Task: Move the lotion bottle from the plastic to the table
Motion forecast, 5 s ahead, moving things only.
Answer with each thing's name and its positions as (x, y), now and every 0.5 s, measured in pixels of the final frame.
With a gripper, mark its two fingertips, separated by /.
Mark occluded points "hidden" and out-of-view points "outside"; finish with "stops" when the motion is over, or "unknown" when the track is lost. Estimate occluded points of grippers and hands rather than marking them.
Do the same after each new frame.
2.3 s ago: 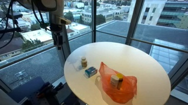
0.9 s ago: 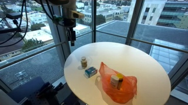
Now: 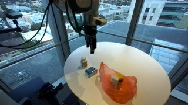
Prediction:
white lotion bottle: (114, 82) (114, 82) (114, 82) (114, 82) (114, 82) (114, 82) (114, 82) (114, 82) (114, 82) (114, 81) (112, 77)
gripper: (92, 54)/(88, 48) (101, 57)/(95, 51) (101, 57)/(96, 51) (104, 61)/(99, 54) (111, 69)/(105, 62) (115, 75)/(108, 66) (116, 77)/(109, 69) (117, 79)/(111, 70) (116, 82)/(111, 72) (115, 81)/(112, 76) (113, 79)/(111, 75)

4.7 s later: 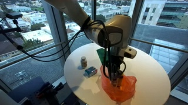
white lotion bottle: (114, 81) (111, 75) (110, 67) (108, 58) (104, 51) (98, 50) (93, 50) (93, 53) (93, 56) (93, 57) (93, 58)
gripper: (114, 80)/(113, 77) (111, 76)/(109, 73) (109, 66)/(107, 63) (108, 57)/(106, 55) (104, 49)/(102, 47) (98, 45)/(96, 44) (94, 49)/(92, 48) (94, 53)/(92, 52) (93, 55)/(91, 54) (94, 56)/(92, 55) (95, 57)/(92, 54)

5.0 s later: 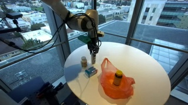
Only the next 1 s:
gripper: (95, 57)/(92, 54) (97, 56)/(91, 52) (95, 54)/(89, 50)

